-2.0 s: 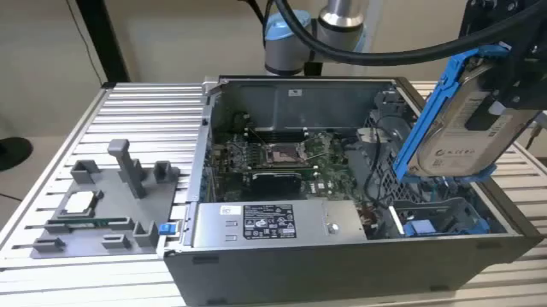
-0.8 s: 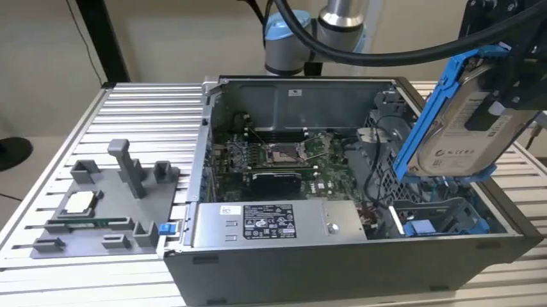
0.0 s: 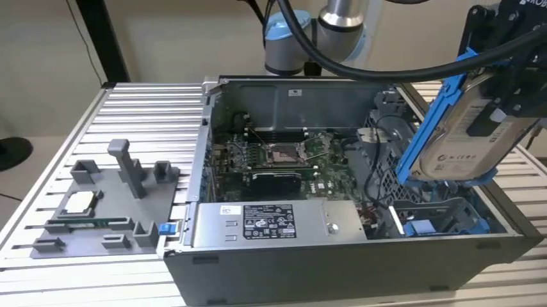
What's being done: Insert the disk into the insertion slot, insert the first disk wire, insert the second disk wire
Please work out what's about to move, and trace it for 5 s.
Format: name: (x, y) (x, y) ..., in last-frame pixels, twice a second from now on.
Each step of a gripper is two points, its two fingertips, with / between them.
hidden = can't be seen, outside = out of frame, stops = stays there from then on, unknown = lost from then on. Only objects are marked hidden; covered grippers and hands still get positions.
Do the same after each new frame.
hard disk in blue caddy: (473, 124) (479, 129) (484, 134) (482, 140) (481, 146) (479, 152) (477, 157) (475, 161) (472, 165) (469, 168) (467, 170)
gripper: (467, 126)/(467, 126) (475, 131)/(475, 131) (479, 136)/(479, 136) (480, 143)/(480, 143) (480, 149)/(480, 149) (477, 155)/(477, 155) (474, 159)/(474, 159) (472, 162)/(472, 162) (470, 165)/(470, 165) (468, 168)/(468, 168) (466, 170)/(466, 170)

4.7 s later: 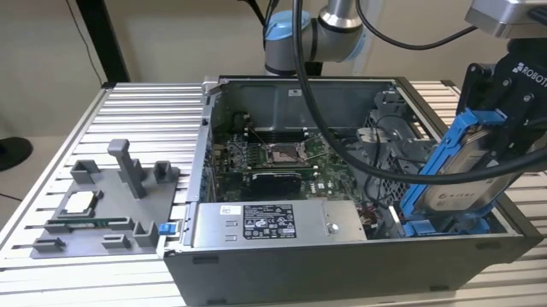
hard disk in blue caddy: (468, 169) (467, 171) (466, 173) (465, 174) (464, 175) (463, 177) (463, 177) (463, 176) (461, 174) stops
gripper: (467, 169)/(467, 169) (466, 170)/(466, 170) (465, 172)/(465, 172) (464, 174)/(464, 174) (463, 175)/(463, 175) (462, 176)/(462, 176) (461, 177)/(461, 177) (461, 176)/(461, 176) (460, 173)/(460, 173) (457, 171)/(457, 171) (456, 169)/(456, 169)

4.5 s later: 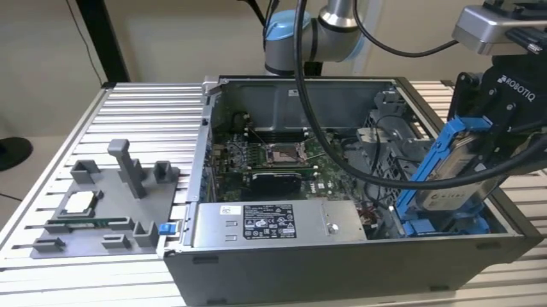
hard disk in blue caddy: (459, 172) (457, 174) (455, 177) (453, 179) (451, 181) (449, 185) (447, 188) (447, 188) (445, 193) (439, 203) (433, 213)
gripper: (457, 171)/(457, 171) (456, 169)/(456, 169) (457, 169)/(457, 169) (455, 172)/(455, 172) (451, 177)/(451, 177) (448, 181)/(448, 181) (446, 183)/(446, 183) (446, 183)/(446, 183) (446, 183)/(446, 183) (434, 153)/(472, 204) (434, 153)/(472, 204)

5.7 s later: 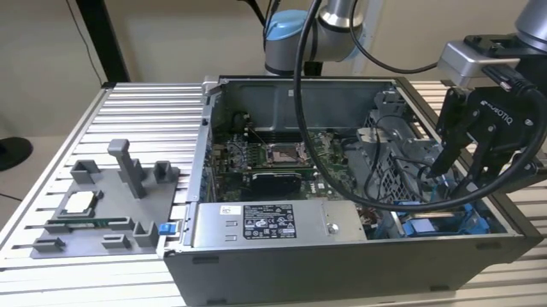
gripper: (434, 153)/(472, 204) (434, 153)/(472, 204) (435, 152)/(472, 203) (436, 150)/(474, 201) (436, 147)/(474, 197) (434, 146)/(472, 196) (430, 144)/(466, 195) (428, 143)/(462, 194) (427, 139)/(459, 191) stops

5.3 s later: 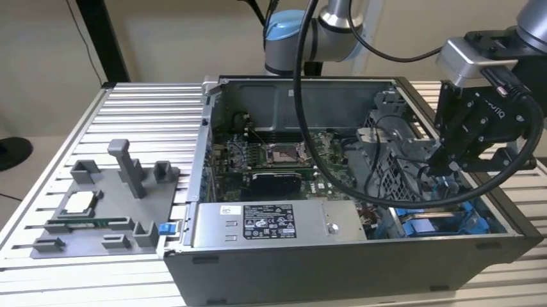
gripper: (437, 167)/(437, 167) (437, 167)/(437, 167) (437, 167)/(437, 167) (436, 169)/(436, 169) (436, 173)/(436, 173) (437, 176)/(437, 176) (440, 180)/(440, 180) (442, 183)/(442, 183) (443, 186)/(443, 186) (448, 187)/(448, 187) (448, 189)/(448, 189)

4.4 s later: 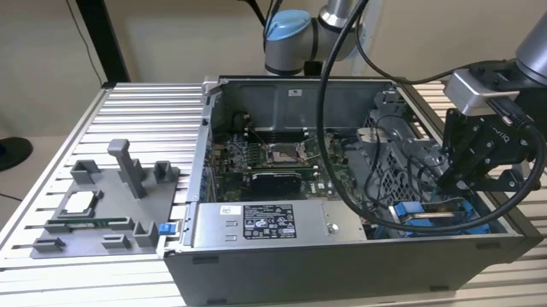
gripper: (447, 187)/(447, 187) (448, 189)/(448, 189) (449, 191)/(449, 191) (452, 193)/(452, 193) (453, 196)/(453, 196) (453, 197)/(453, 197) (452, 196)/(452, 196) (452, 196)/(452, 196) (452, 197)/(452, 197) stops

